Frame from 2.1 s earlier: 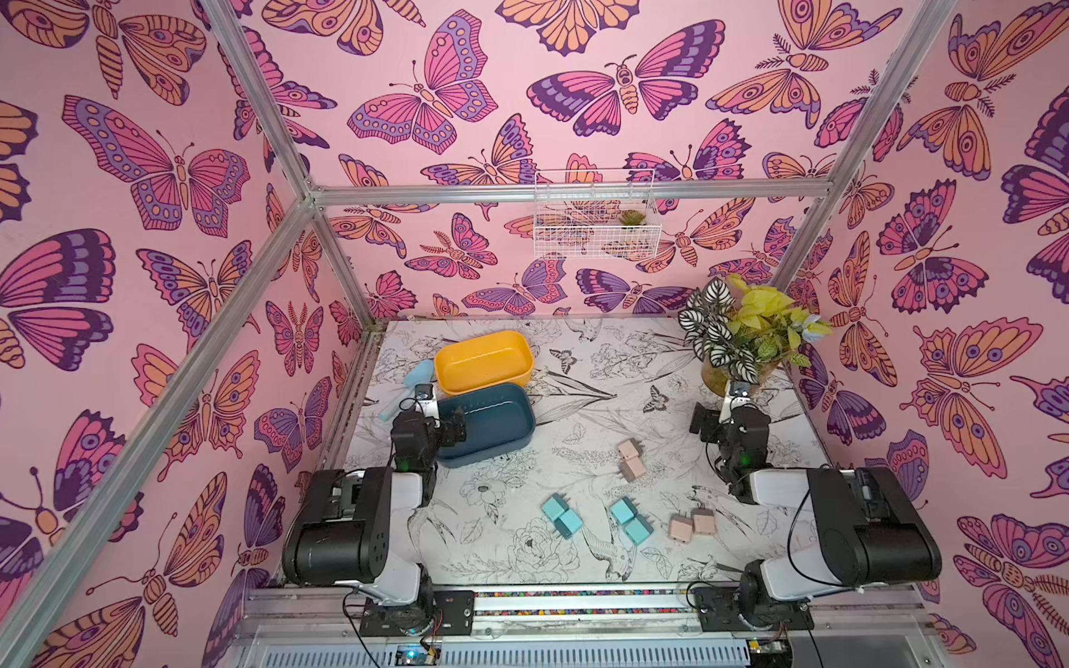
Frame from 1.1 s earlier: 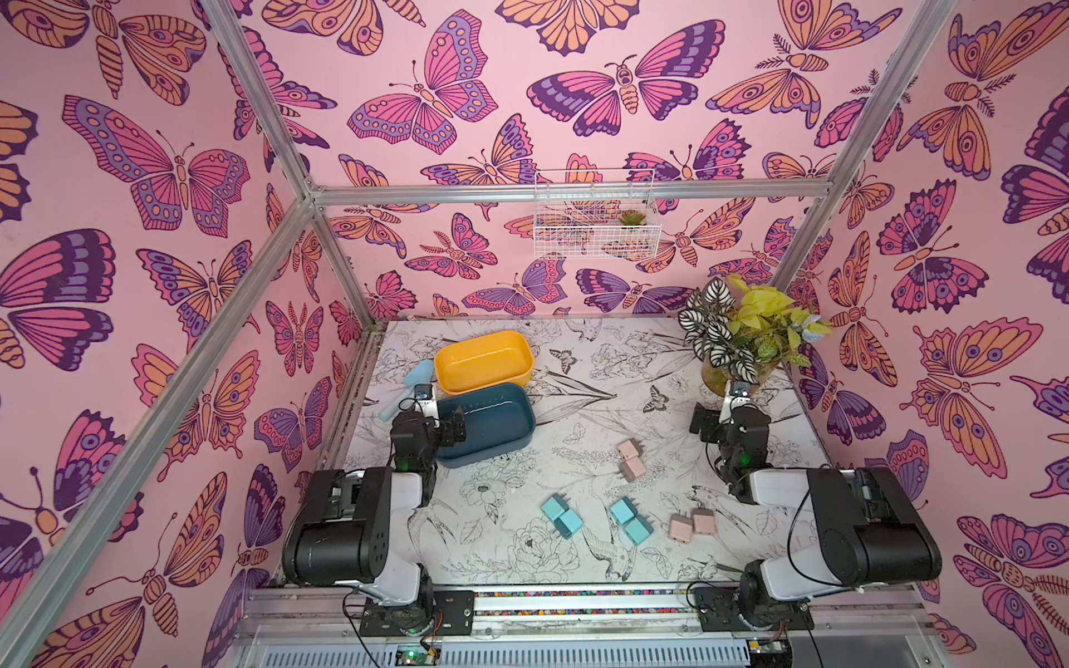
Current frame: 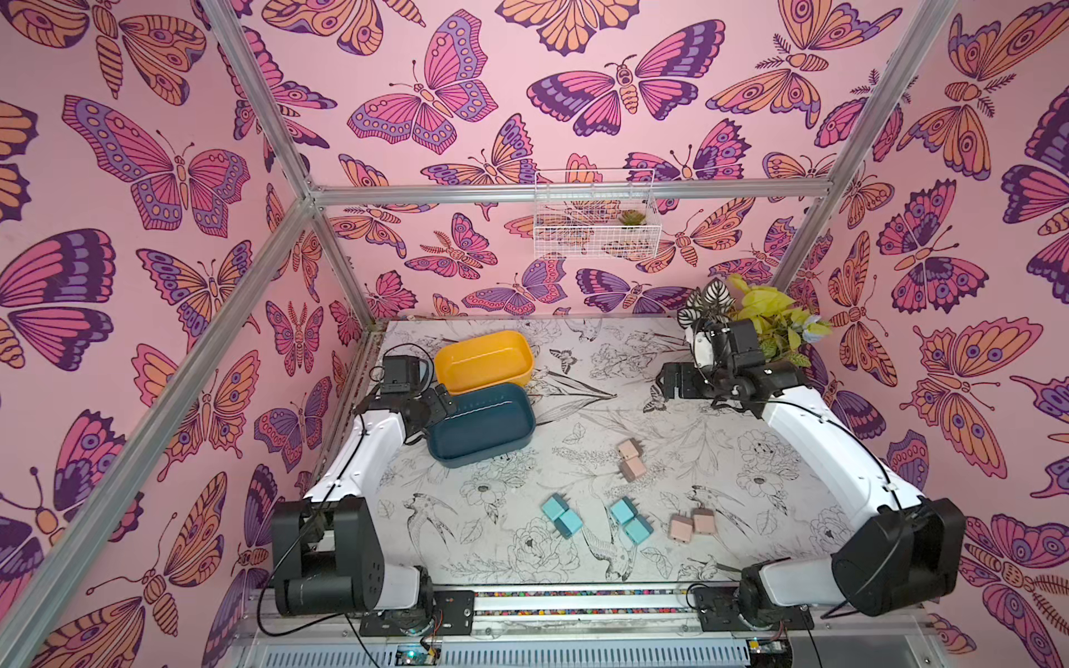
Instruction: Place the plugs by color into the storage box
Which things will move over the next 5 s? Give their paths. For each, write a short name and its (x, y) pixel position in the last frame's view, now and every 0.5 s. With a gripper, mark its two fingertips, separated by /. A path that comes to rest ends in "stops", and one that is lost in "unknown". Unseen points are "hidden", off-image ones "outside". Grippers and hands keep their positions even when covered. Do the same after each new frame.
dark teal storage box: (479, 423) (483, 423) (489, 423) (494, 423) (494, 423) (517, 416) (560, 406) (576, 404) stops
robot's left gripper: (410, 426)/(447, 404) (426, 452)/(455, 433) (445, 440)/(460, 432) (488, 439)/(501, 432) (437, 416)/(467, 400) (454, 445)/(477, 436) (521, 427)/(548, 419) (477, 411)/(508, 397) (479, 421)/(509, 409) (489, 416)/(518, 405) (490, 416)/(519, 405)
robot's right gripper: (657, 379)/(697, 380) (634, 406)/(671, 410) (599, 420)/(632, 419) (599, 420)/(628, 419) (597, 422)/(628, 420) (592, 421)/(623, 418) (600, 426)/(630, 423) (611, 447)/(645, 441) (618, 450)/(647, 443) (619, 454)/(646, 446) (619, 457)/(641, 450)

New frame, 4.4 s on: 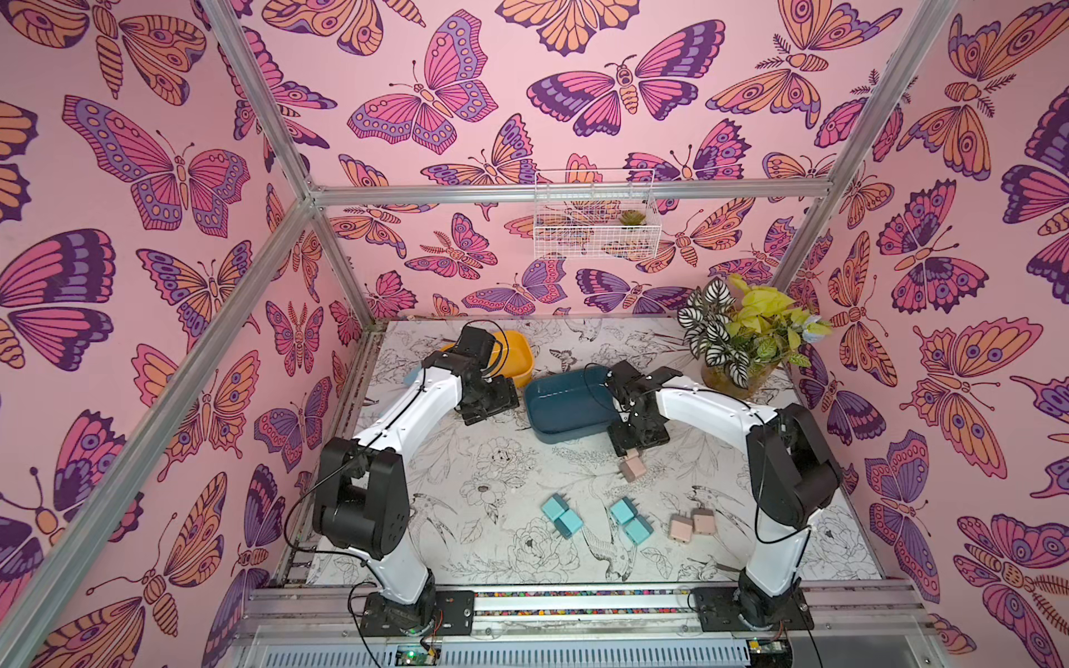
pink plug: (628, 449) (629, 450) (630, 451) hidden hidden hidden hidden hidden (613, 404) stops
robot's left gripper: (487, 416)/(517, 405) (490, 416)/(519, 405) (490, 416)/(520, 405) (494, 411)/(524, 399) (495, 410)/(525, 398) (492, 420)/(522, 408) (494, 420)/(524, 408) (503, 421)/(533, 410) (503, 421)/(533, 410) (504, 419)/(534, 408) (510, 415)/(540, 405)
robot's right gripper: (619, 453)/(647, 445) (619, 457)/(642, 449) (622, 457)/(641, 450) (616, 417)/(636, 409) (598, 401)/(616, 393) (594, 404)/(612, 397) (612, 429)/(630, 423) (611, 415)/(631, 409) (604, 410)/(634, 401) (630, 415)/(669, 407) (625, 464)/(661, 456)

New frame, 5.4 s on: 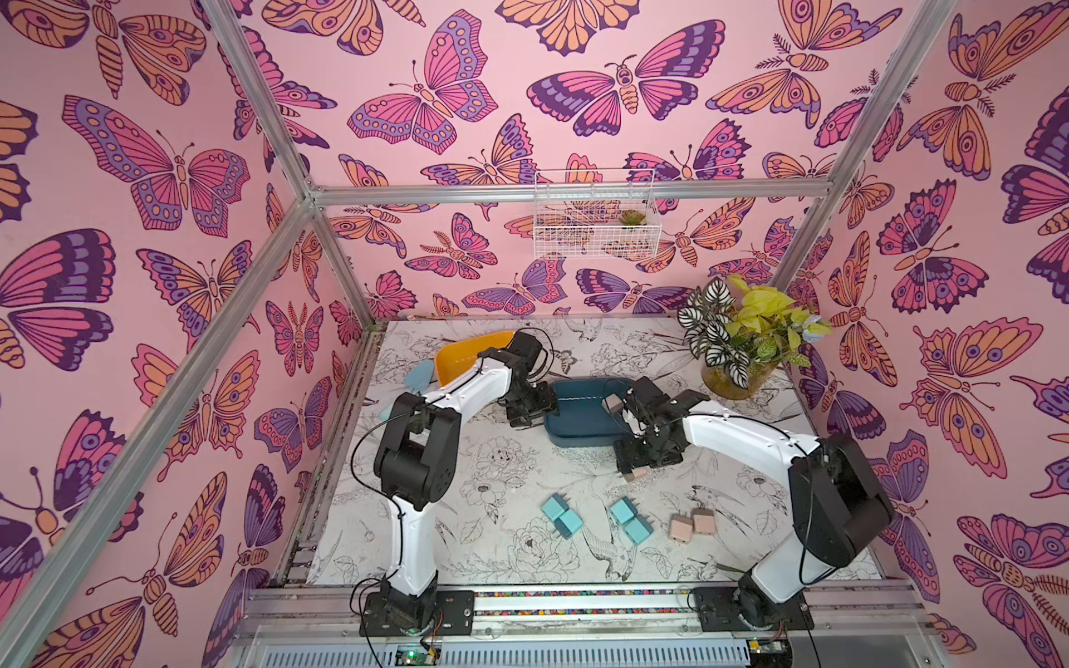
dark teal storage box: (596, 411) (596, 411) (598, 411) (599, 413) (597, 416) (587, 421) (581, 424) stops
pink plug: (633, 469) (633, 469) (633, 469) (634, 469) (635, 469) (635, 469) (635, 469) hidden (665, 471) stops
robot's left gripper: (533, 424)/(559, 414) (545, 432)/(556, 428) (551, 440)/(559, 437) (548, 427)/(566, 422) (553, 428)/(560, 426) (545, 442)/(559, 439) (538, 442)/(566, 436) (534, 434)/(561, 426) (527, 428)/(556, 420) stops
robot's right gripper: (619, 468)/(653, 462) (617, 472)/(648, 467) (616, 468)/(642, 463) (623, 477)/(644, 473) (623, 476)/(649, 471) (625, 475)/(647, 470) (627, 475)/(648, 471) (641, 475)/(663, 473) (644, 472)/(674, 471) (643, 468)/(675, 467) (648, 463)/(677, 462)

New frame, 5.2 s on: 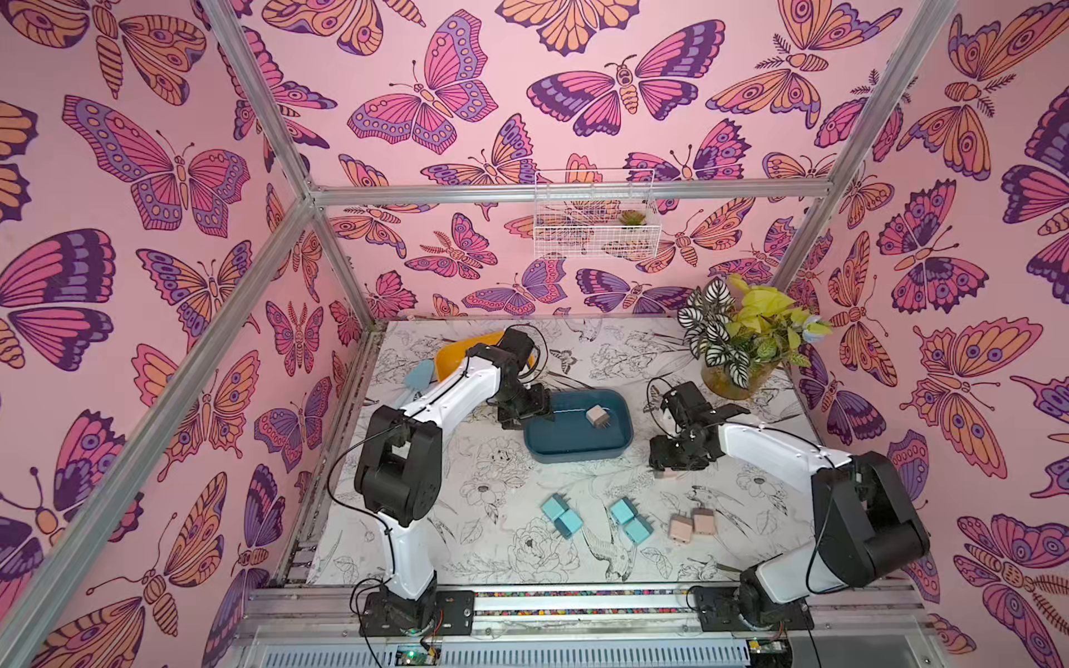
pink plug: (665, 471) (665, 471) (665, 468) hidden hidden (601, 426) (598, 430) stops
robot's right gripper: (650, 463)/(675, 463) (654, 468)/(676, 468) (655, 467)/(675, 467) (654, 428)/(673, 427) (638, 425)/(657, 423) (592, 424)/(610, 420) (588, 430)/(605, 426) (591, 407)/(623, 402) (664, 459)/(703, 464) (663, 509)/(698, 519) (661, 523)/(695, 535)

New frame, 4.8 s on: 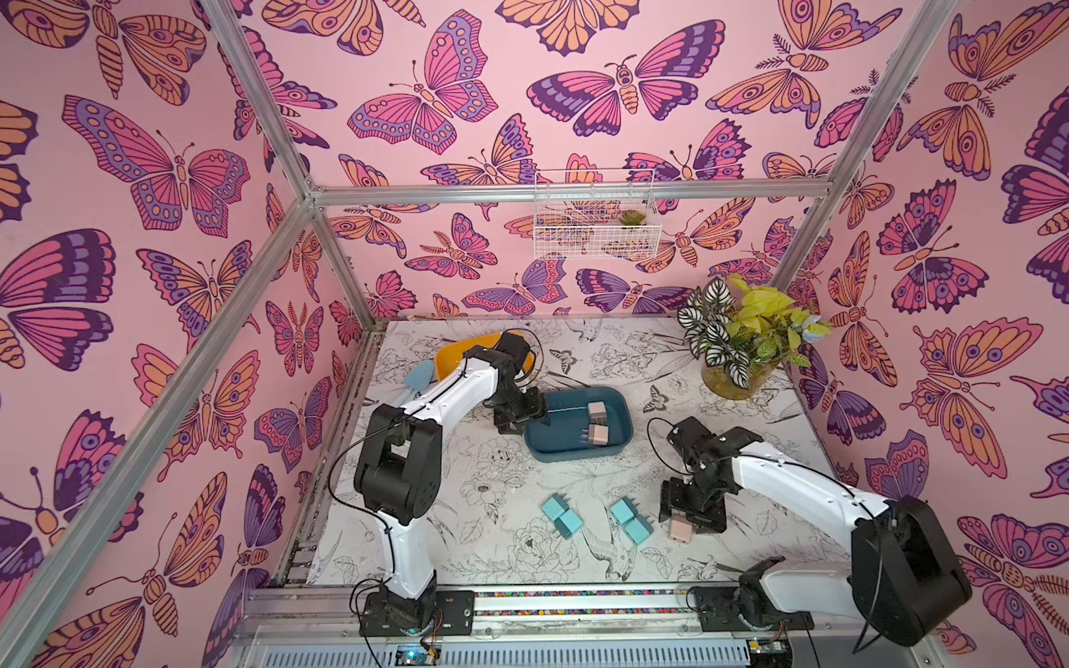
pink plug: (680, 528) (676, 529) (676, 529) (676, 523) (674, 498) (656, 461) (616, 425) (583, 413) (572, 414) stops
robot's right gripper: (660, 520)/(694, 531) (660, 524)/(688, 534) (663, 530)/(685, 537) (665, 522)/(685, 527) (663, 502)/(683, 505) (651, 461)/(671, 463) (599, 417)/(617, 417) (567, 410)/(583, 412) (556, 409)/(584, 410) (594, 402)/(631, 404) (656, 487)/(701, 495)

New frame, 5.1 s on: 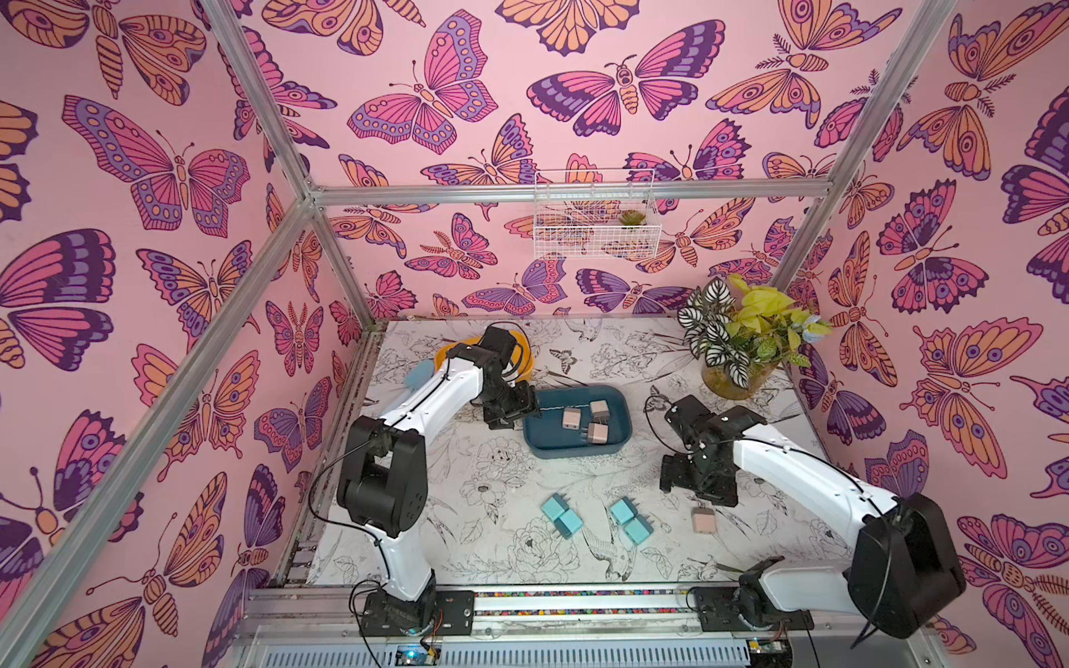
dark teal storage box: (576, 421) (576, 421) (576, 421) (576, 421) (576, 421) (576, 421) (576, 421) (576, 421) (576, 421) (576, 421) (603, 423)
pink plug: (598, 433) (598, 433) (598, 433) (598, 433) (598, 433) (598, 433) (598, 433) (598, 433) (598, 434) (603, 434) (625, 436)
pink plug: (571, 417) (571, 417) (571, 417) (571, 417) (571, 417) (571, 417) (571, 417) hidden hidden hidden (593, 419)
pink plug: (703, 521) (703, 521) (701, 520) (694, 518) (673, 468) (628, 416) (587, 419) (577, 429) (572, 436) (570, 439) (591, 443)
robot's left gripper: (515, 426)/(541, 417) (516, 427)/(541, 417) (516, 427)/(542, 417) (515, 426)/(541, 417) (517, 419)/(543, 409) (520, 417)/(545, 406) (514, 418)/(540, 408) (506, 425)/(531, 415) (505, 424)/(530, 414) (506, 419)/(531, 408) (554, 429)/(577, 417)
robot's right gripper: (665, 491)/(710, 502) (684, 504)/(727, 521) (681, 516)/(706, 526) (683, 517)/(703, 526) (665, 464)/(684, 469) (619, 411)/(637, 412) (571, 419)/(589, 418) (566, 431)/(583, 431) (559, 442)/(577, 440) (563, 440)/(596, 435) (613, 428)/(650, 429)

